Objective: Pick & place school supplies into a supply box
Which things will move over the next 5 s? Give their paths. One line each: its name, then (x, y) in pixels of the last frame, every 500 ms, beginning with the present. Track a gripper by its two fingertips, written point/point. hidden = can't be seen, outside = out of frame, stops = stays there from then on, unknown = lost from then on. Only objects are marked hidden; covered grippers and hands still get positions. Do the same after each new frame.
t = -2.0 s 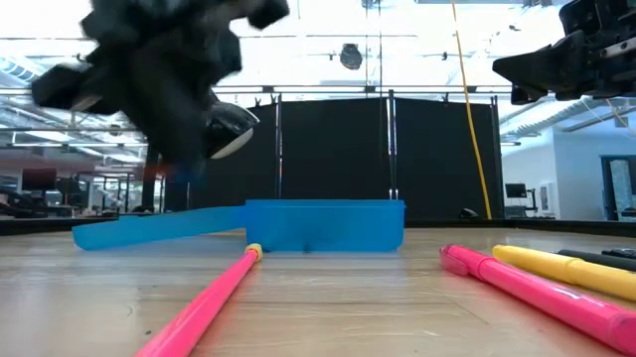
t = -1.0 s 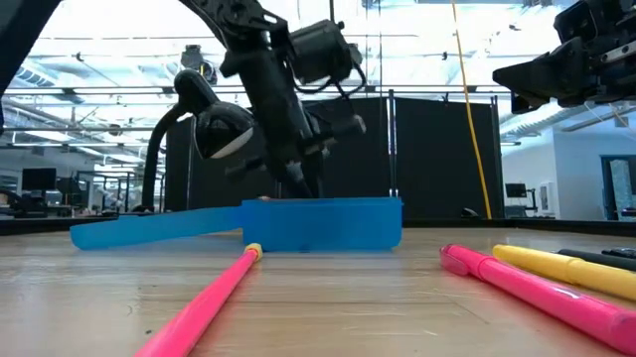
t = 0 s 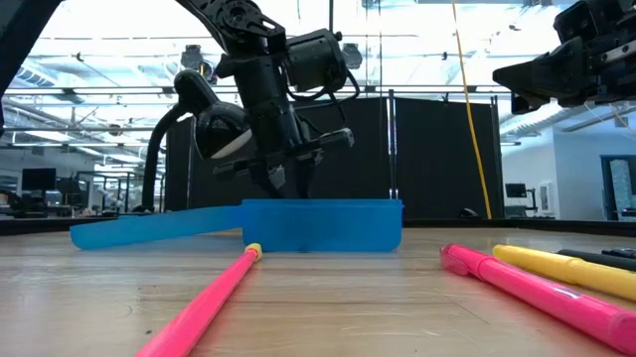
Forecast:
robot's left gripper: (300, 223)/(313, 220) (309, 184)/(328, 177) outside outside (166, 86)/(166, 86) (168, 83)/(167, 82) (182, 103)/(181, 102) (178, 141)/(178, 141) stops
robot's right gripper: (495, 97)/(495, 97) (495, 97)/(495, 97) (497, 110)/(497, 110) (497, 116)/(497, 116) (493, 113)/(493, 113) (476, 99)/(476, 99) (462, 75)/(462, 75) outside outside outside outside

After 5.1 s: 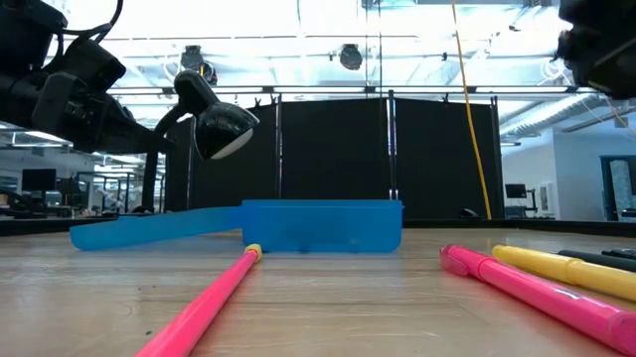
blue supply box with lid: (257, 225) (257, 225) (257, 225) (257, 225) (257, 225) (257, 225) (257, 225) (259, 225) (261, 224) (270, 226) (270, 226)
black pen: (624, 254) (624, 254) hidden hidden (399, 53) (371, 99) (344, 183) (345, 206) hidden hidden hidden
robot's left gripper: (175, 145)/(173, 144) (175, 146)/(173, 145) (174, 146)/(173, 145) (173, 146)/(171, 145) (171, 144)/(168, 143) (174, 134)/(172, 132) (173, 137)/(171, 135) (174, 136)/(172, 135) (174, 136)/(172, 134) (172, 137)/(170, 135) (162, 142)/(159, 140)
robot's right gripper: outside outside outside outside (495, 74)/(499, 79) (346, 105)/(349, 108) (338, 183)/(341, 185) (340, 211)/(343, 213) (338, 230)/(347, 235) (320, 207)/(337, 218) (341, 89)/(350, 100)

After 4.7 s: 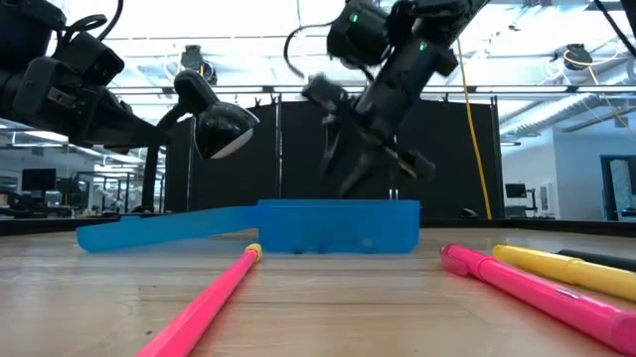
robot's left gripper: (172, 137)/(170, 136) (150, 139)/(146, 136) (152, 119)/(147, 116) (149, 119)/(144, 115) (176, 81)/(174, 75) outside (232, 48)/(233, 47) (224, 162)/(228, 161) (224, 218)/(252, 214) (221, 242)/(273, 237) (230, 279)/(283, 278)
robot's right gripper: (318, 180)/(334, 192) (374, 30)/(376, 37) (453, 14)/(453, 14) (496, 32)/(496, 32) (500, 91)/(500, 91) (501, 103)/(501, 103) stops

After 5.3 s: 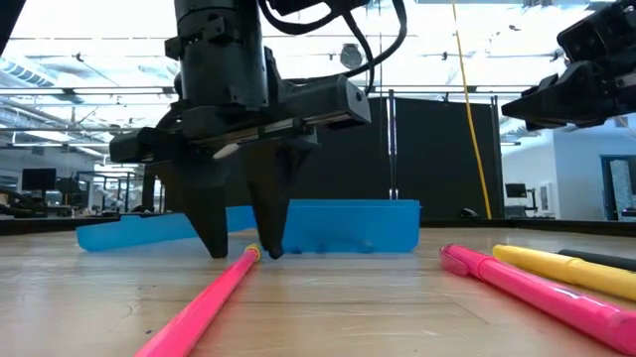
pink pencil with yellow end: (204, 308) (117, 284) (157, 131) (211, 21) (302, 94) (312, 204) (308, 221) (298, 226) stops
robot's left gripper: (224, 290)/(274, 290) (238, 292)/(248, 292) (250, 213)/(252, 212) (299, 6)/(300, 5) (315, 118)/(317, 118) (324, 192)/(326, 192) (317, 213)/(320, 213) (304, 218)/(318, 218) (310, 133)/(325, 130) (218, 6)/(224, 3) outside
robot's right gripper: (502, 106)/(502, 106) (500, 96)/(500, 96) (498, 85)/(498, 85) (498, 80)/(498, 80) (498, 78)/(498, 78) (499, 88)/(499, 88) (499, 88)/(499, 88) (499, 90)/(499, 90) (500, 94)/(500, 94) (501, 104)/(501, 104) (501, 103)/(501, 103)

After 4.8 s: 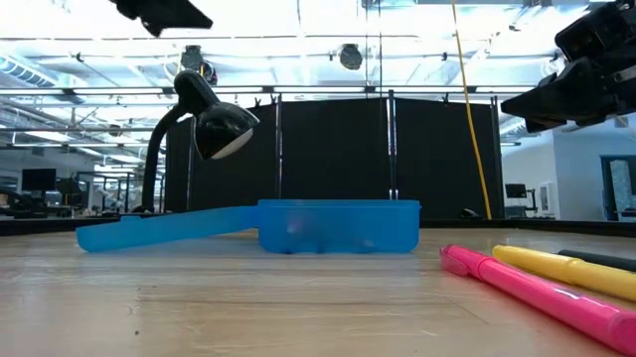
pink pencil with yellow end: (296, 227) (296, 227) (296, 227) (296, 227) (296, 227) (296, 227) (297, 227) (300, 227) (324, 231) (336, 233) (336, 233)
black marker: (606, 262) (606, 262) (606, 262) (606, 262) (606, 262) (606, 262) (606, 262) (606, 262) (601, 263) (531, 221) (420, 150)
pink highlighter: (545, 295) (545, 295) (545, 295) (545, 295) (545, 295) (545, 295) (545, 295) (545, 295) (545, 295) (538, 290) (526, 282)
yellow highlighter: (574, 271) (574, 271) (574, 271) (574, 271) (574, 271) (574, 271) (574, 271) (574, 271) (569, 271) (562, 270) (554, 269)
robot's left gripper: (216, 25)/(216, 24) (180, 49)/(180, 48) (182, 89)/(181, 89) (189, 108)/(188, 108) (190, 94)/(189, 94) (190, 96)/(189, 96) (190, 97)/(189, 97) (190, 97)/(189, 97) (189, 105)/(188, 105) stops
robot's right gripper: (501, 102)/(501, 102) (501, 102)/(501, 102) (484, 104)/(484, 104) (458, 1)/(458, 1) outside (603, 80)/(603, 80) (607, 98)/(630, 103) outside outside outside (524, 90)/(529, 92)

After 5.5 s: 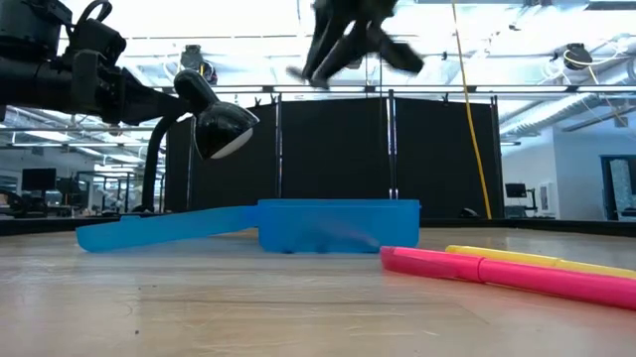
robot's left gripper: (189, 105)/(188, 104) (188, 111)/(187, 110) (188, 110)/(187, 109) (188, 110)/(187, 109) (188, 110)/(187, 109) (186, 127)/(185, 125) (186, 126)/(186, 124) (168, 108)/(166, 104) (267, 72)/(267, 72) (439, 126)/(440, 125) (499, 181)/(503, 181)
robot's right gripper: (313, 78)/(316, 80) (317, 165)/(320, 166) (334, 214)/(337, 215) (333, 224)/(349, 230) (330, 172)/(347, 179) (360, 36)/(362, 38) (397, 86)/(397, 87) (437, 130)/(437, 130) (485, 87)/(485, 87) (504, 74)/(504, 74) (504, 75)/(504, 75)

